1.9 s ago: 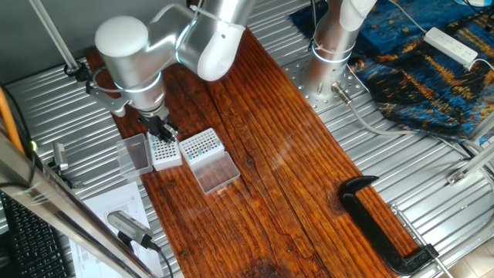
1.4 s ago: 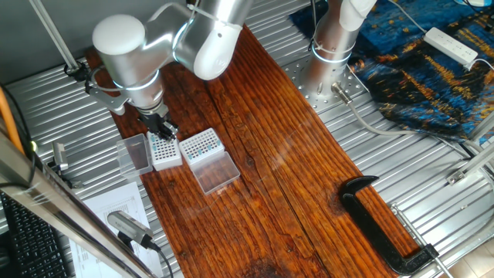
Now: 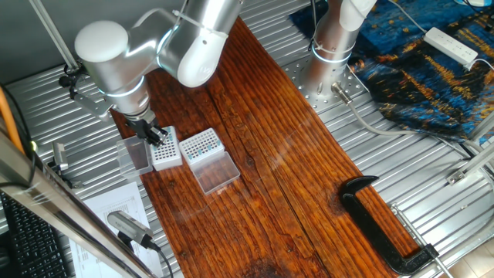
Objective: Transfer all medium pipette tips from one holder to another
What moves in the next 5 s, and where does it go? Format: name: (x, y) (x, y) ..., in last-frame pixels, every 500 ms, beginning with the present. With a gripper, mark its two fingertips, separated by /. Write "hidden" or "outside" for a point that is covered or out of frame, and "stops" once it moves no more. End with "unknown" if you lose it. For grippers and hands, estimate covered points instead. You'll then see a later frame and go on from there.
clear pipette tip: (164, 146) (164, 146) (164, 146) (164, 146) (164, 146) (163, 145) (162, 141) (162, 139) (168, 139) (174, 139) (180, 139)
gripper: (157, 146)/(151, 143) (156, 147)/(151, 144) (156, 148)/(151, 145) (156, 148)/(151, 145) (154, 147)/(153, 146) (153, 145)/(152, 145) (152, 141)/(151, 141) (153, 138)/(152, 137) (155, 135)/(154, 134) (161, 135)/(159, 135) (174, 136)/(173, 135)

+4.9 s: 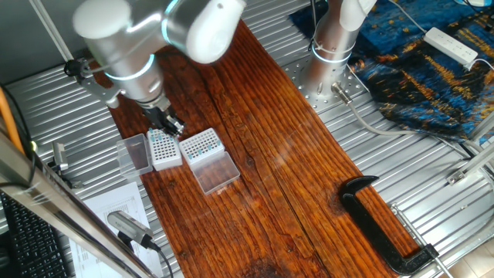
clear pipette tip: (178, 139) (185, 139) (191, 140) stops
gripper: (171, 136)/(169, 135) (182, 137)/(181, 136) (186, 138)/(185, 137) stops

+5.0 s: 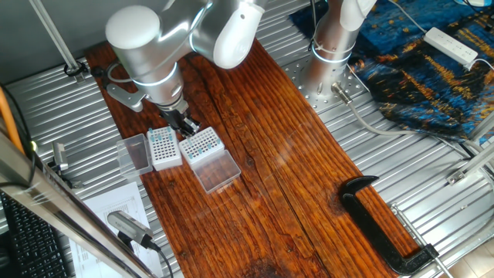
gripper: (187, 136)/(186, 135) (187, 136)/(186, 135) (189, 137)/(184, 134) (177, 133)/(171, 131) (171, 138)/(166, 136) (172, 137)/(166, 135) (171, 138)/(166, 135) (171, 138)/(166, 136) (171, 138)/(166, 136) (169, 137)/(167, 136) (169, 134)/(167, 133)

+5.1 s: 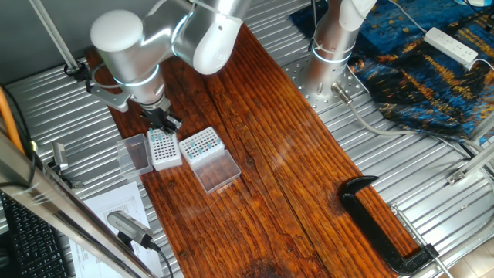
clear pipette tip: (174, 136) (174, 133) (174, 130) (181, 126) (190, 128) (195, 129) (196, 131) (198, 133) stops
gripper: (169, 133)/(168, 133) (168, 129)/(167, 129) (170, 125)/(169, 125) (177, 121)/(176, 120) (187, 122)/(186, 122) (194, 123)/(192, 122) (194, 127)/(193, 126) (194, 129)/(193, 128) stops

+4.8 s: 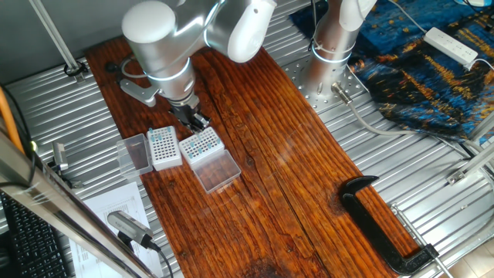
gripper: (196, 132)/(195, 131) (196, 131)/(195, 131) (197, 133)/(192, 130) (186, 130)/(180, 127) (176, 130)/(171, 128) (173, 131)/(167, 128) stops

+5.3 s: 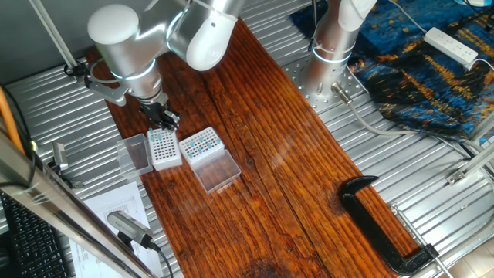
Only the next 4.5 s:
clear pipette tip: (172, 132) (172, 132) (172, 132) (172, 132) (172, 132) (172, 132) (172, 132) (172, 130) (172, 125) (171, 121)
gripper: (169, 131)/(166, 130) (169, 129)/(163, 127) (169, 130)/(164, 128) (170, 128)/(165, 126) (171, 128)/(166, 126) (171, 128)/(166, 126) (171, 128)/(166, 126) (169, 127)/(167, 127) (166, 123)/(165, 123) (167, 117)/(166, 116)

